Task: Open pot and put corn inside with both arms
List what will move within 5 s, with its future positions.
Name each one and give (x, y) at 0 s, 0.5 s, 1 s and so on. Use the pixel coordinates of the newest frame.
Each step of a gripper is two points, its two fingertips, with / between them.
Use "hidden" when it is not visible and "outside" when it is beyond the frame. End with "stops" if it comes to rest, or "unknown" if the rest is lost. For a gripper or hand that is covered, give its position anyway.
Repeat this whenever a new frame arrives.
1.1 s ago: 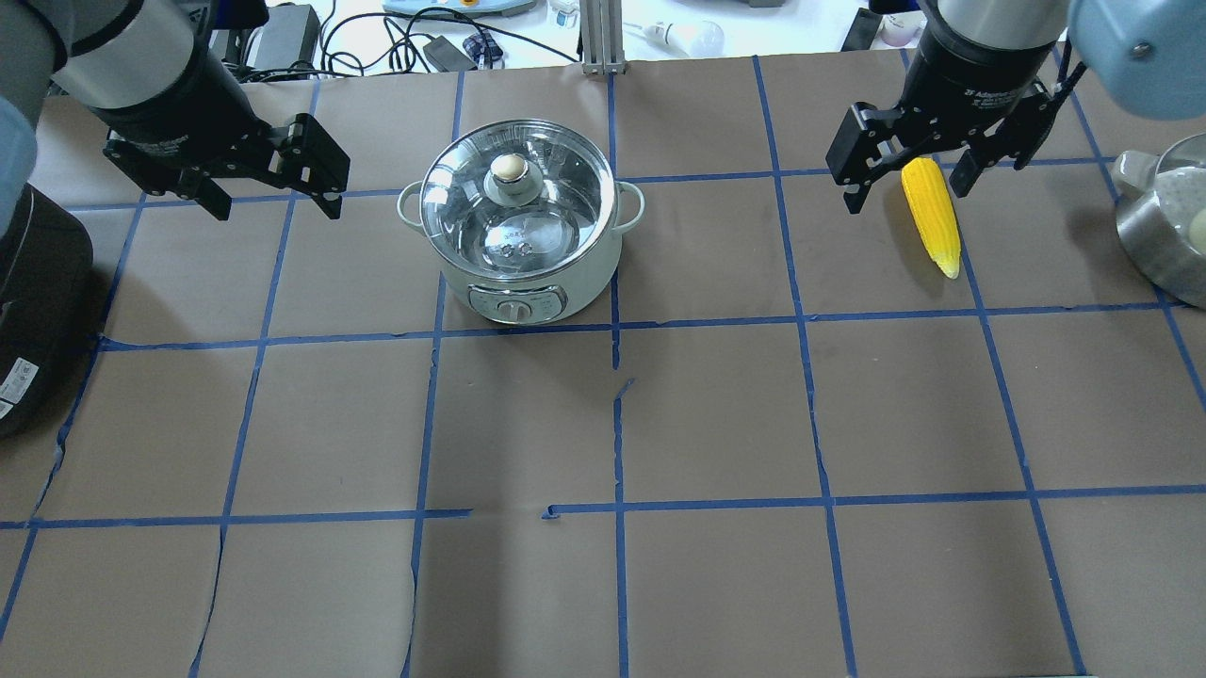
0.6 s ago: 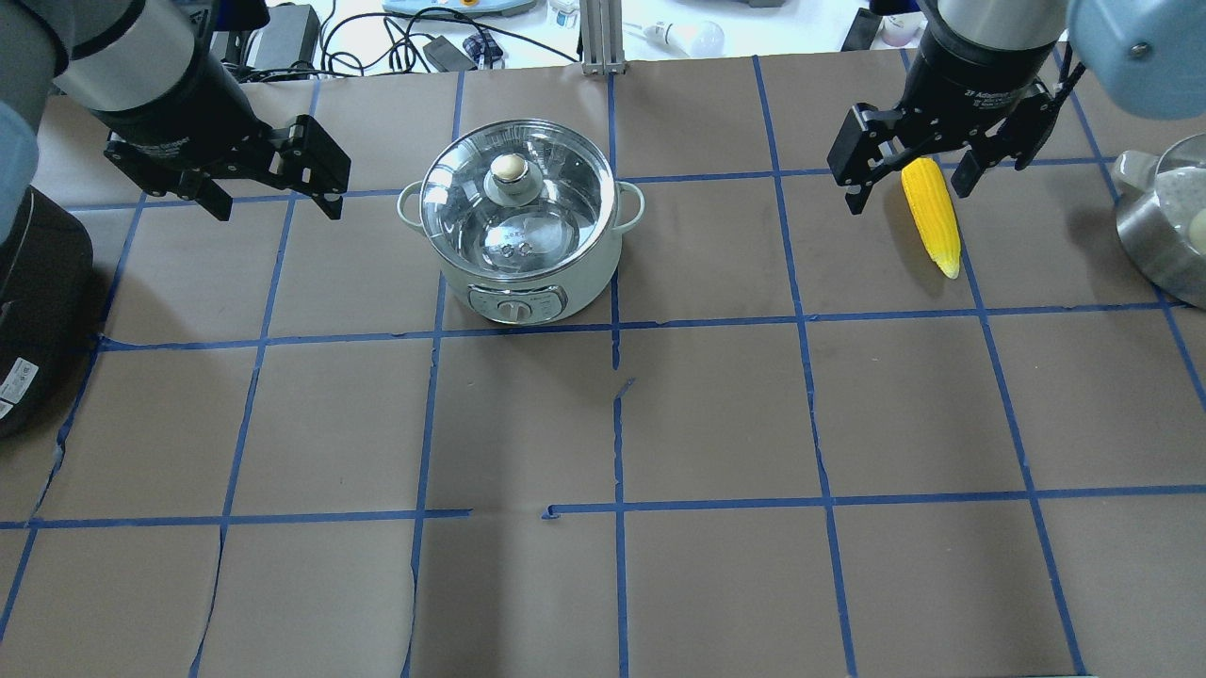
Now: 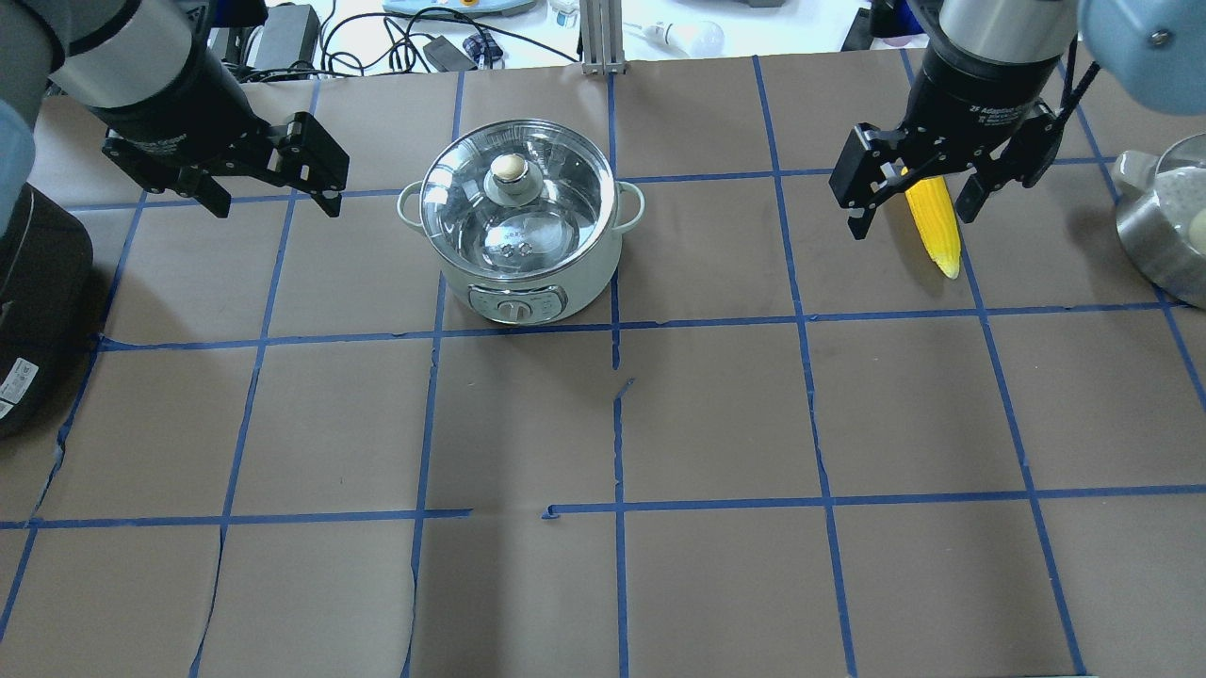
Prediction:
yellow corn cob: (931, 217) (931, 217) (931, 217) (931, 217) (931, 217) (931, 217) (931, 217) (931, 217) (930, 217) (933, 206) (944, 170)
robot's left gripper: (233, 210)/(334, 208) (232, 209)/(333, 207) (225, 206)/(329, 205) (224, 217)/(328, 216) (224, 228)/(328, 226) (233, 237)/(334, 235) (290, 200)/(380, 191) (379, 154)/(459, 144) (443, 152)/(517, 140) (467, 169)/(539, 157) (481, 175)/(533, 167)
robot's right gripper: (858, 230)/(957, 215) (865, 213)/(965, 195) (861, 205)/(962, 190) (864, 159)/(958, 146) (913, 165)/(998, 161) (909, 166)/(984, 164) (910, 182)/(978, 182) (900, 198)/(965, 198) (897, 210)/(953, 210) (913, 206)/(943, 206) (938, 158)/(971, 158)

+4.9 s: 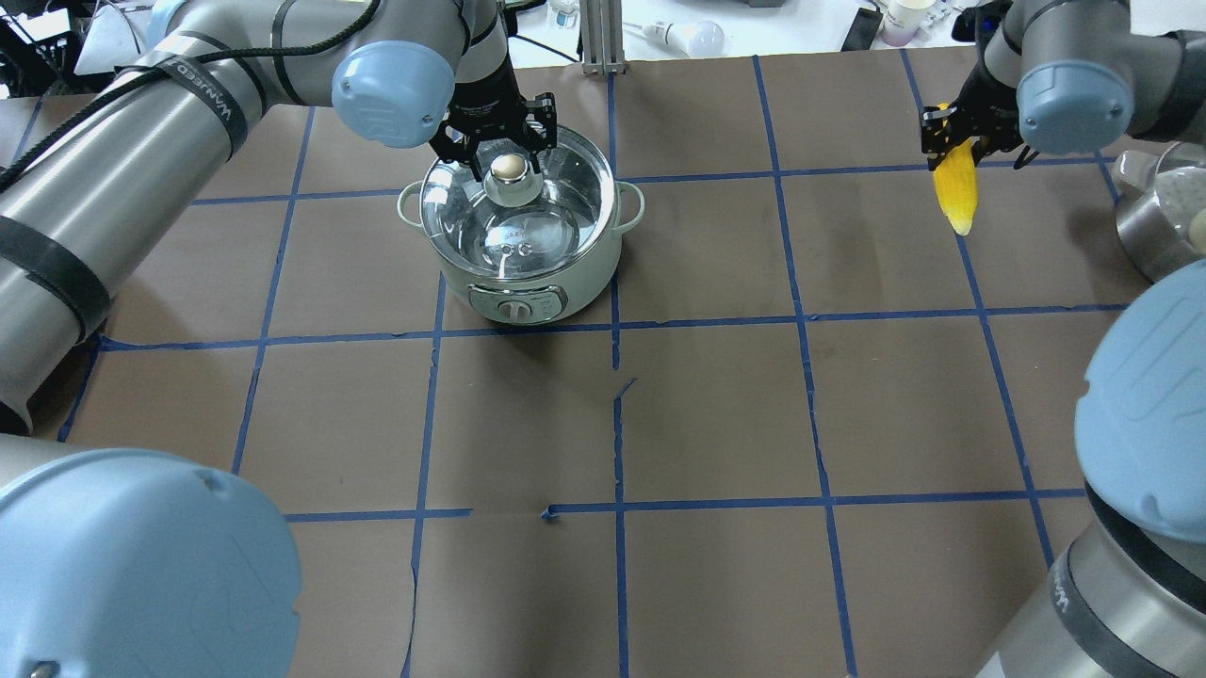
glass pot lid: (516, 198) (497, 171) (441, 165) (301, 205) (225, 259) (232, 300) (251, 319) (258, 326) stops
yellow corn cob: (953, 171) (878, 160) (787, 154) (661, 160) (540, 178) (511, 193) (514, 208) (511, 218) stops
robot's left gripper: (478, 175)/(536, 166) (483, 165)/(521, 160) (416, 127)/(457, 120) (266, 165)/(307, 160) (188, 233)/(227, 229) (197, 283)/(235, 278) (225, 300)/(259, 295) (227, 311)/(262, 306) (231, 313)/(265, 309) (204, 301)/(266, 294) (186, 233)/(260, 228)
robot's right gripper: (934, 164)/(966, 164) (908, 135)/(936, 136) (779, 139)/(807, 140) (668, 135)/(696, 135) (524, 159)/(550, 158) (493, 170)/(524, 166) (480, 163)/(534, 155) (517, 151)/(592, 135) (644, 142)/(731, 132) (742, 159)/(836, 151) (788, 187)/(884, 179)

